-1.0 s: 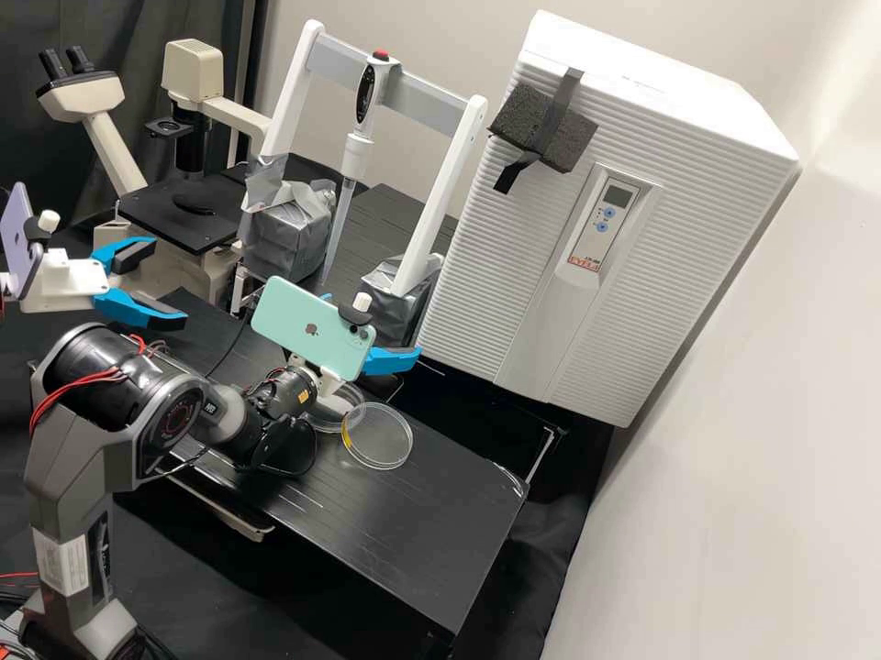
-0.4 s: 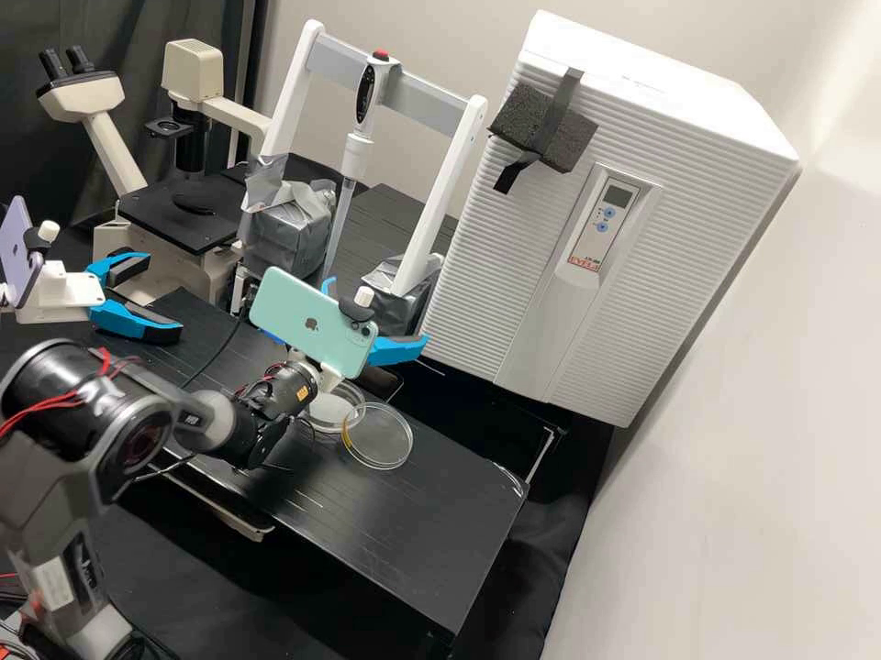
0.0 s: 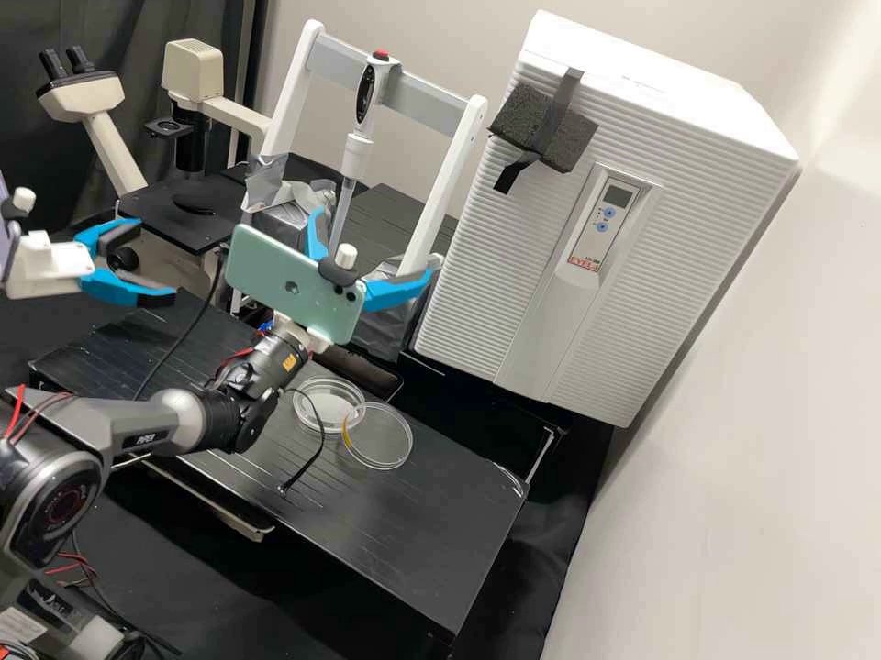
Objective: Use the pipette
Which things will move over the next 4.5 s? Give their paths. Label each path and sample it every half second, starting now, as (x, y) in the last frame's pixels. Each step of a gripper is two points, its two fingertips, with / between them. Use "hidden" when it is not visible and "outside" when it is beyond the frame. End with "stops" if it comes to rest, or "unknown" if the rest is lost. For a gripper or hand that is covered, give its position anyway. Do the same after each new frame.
robot's left gripper: (154, 288)/(122, 223) (153, 223)/(117, 158) (134, 181)/(94, 116) (132, 174)/(92, 111) (132, 174)/(92, 110) (132, 174)/(92, 111) (132, 172)/(90, 110) (131, 172)/(89, 110) (131, 179)/(89, 116) (131, 181)/(89, 118)
robot's right gripper: (424, 274)/(318, 211) (412, 189)/(302, 136) (415, 158)/(309, 114) (385, 146)/(355, 135) (387, 142)/(356, 131) (385, 146)/(355, 135) (383, 141)/(353, 130) (380, 141)/(350, 130) (372, 137)/(341, 126) (380, 137)/(349, 124)

